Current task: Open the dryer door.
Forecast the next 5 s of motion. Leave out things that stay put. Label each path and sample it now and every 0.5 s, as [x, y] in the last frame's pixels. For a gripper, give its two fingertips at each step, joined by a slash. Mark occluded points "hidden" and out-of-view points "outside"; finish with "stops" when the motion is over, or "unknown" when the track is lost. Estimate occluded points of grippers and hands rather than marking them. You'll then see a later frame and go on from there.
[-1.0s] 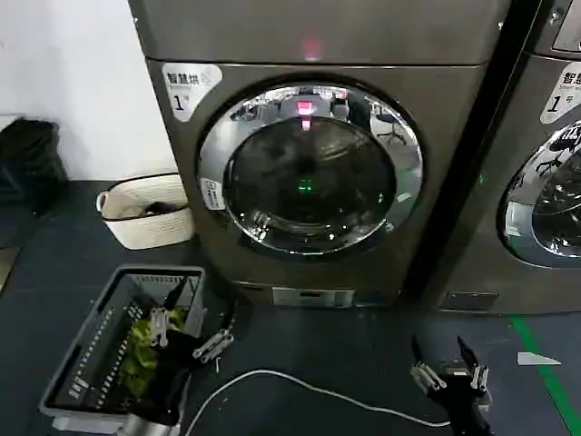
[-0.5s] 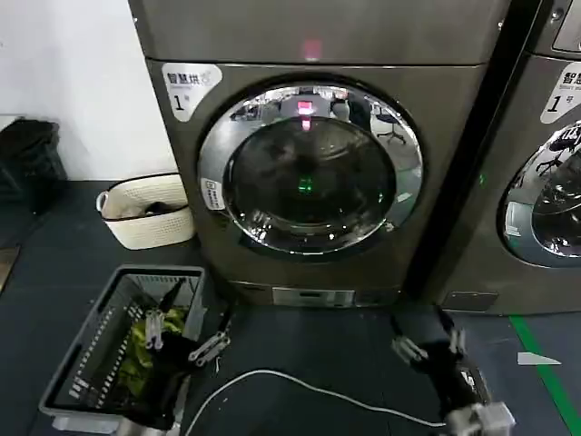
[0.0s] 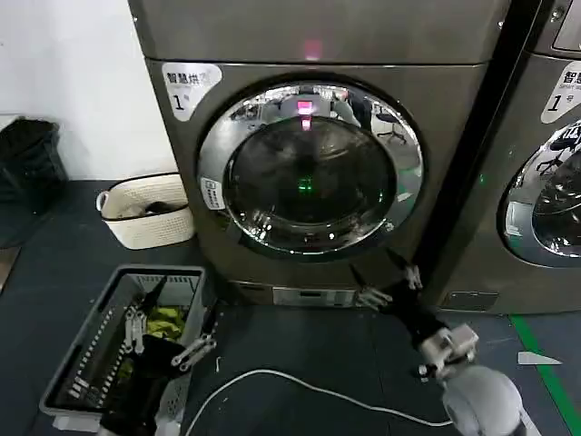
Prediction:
round chrome and glass dryer door: [310, 170] [310, 170] [310, 170] [310, 170] [310, 170] [314, 169] [314, 169] [309, 178] [308, 198] [322, 221] [335, 238]
left gripper: [166, 275]/[219, 308] [169, 277]/[221, 311] [168, 280]/[221, 312] [169, 282]/[221, 313] [169, 286]/[221, 316] [169, 288]/[221, 318] [168, 289]/[220, 319] [149, 280]/[200, 306] [103, 257]/[151, 277] [136, 231]/[174, 252] [228, 222]/[260, 260]
right gripper: [350, 264]/[388, 248] [313, 240]/[348, 221] [281, 223]/[314, 202] [251, 212]/[284, 192] [228, 208]/[260, 187] [216, 206]/[246, 185] [210, 214]/[237, 190] [215, 246]/[234, 213] [231, 297]/[237, 247] [301, 320]/[309, 260] [470, 341]/[466, 285]

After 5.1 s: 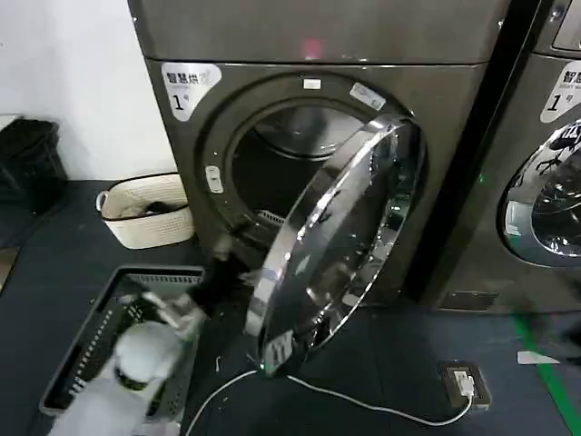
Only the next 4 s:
round chrome and glass dryer door: [337, 242] [394, 265] [484, 273] [522, 251] [526, 233] stops
left gripper: [249, 221]/[280, 263] [333, 236]/[359, 280] [393, 233]/[421, 277] [409, 233]/[434, 283] [372, 245]/[395, 290] [258, 300]/[249, 327] [156, 307]/[145, 302] [133, 307]/[123, 301] [131, 308]/[121, 301]

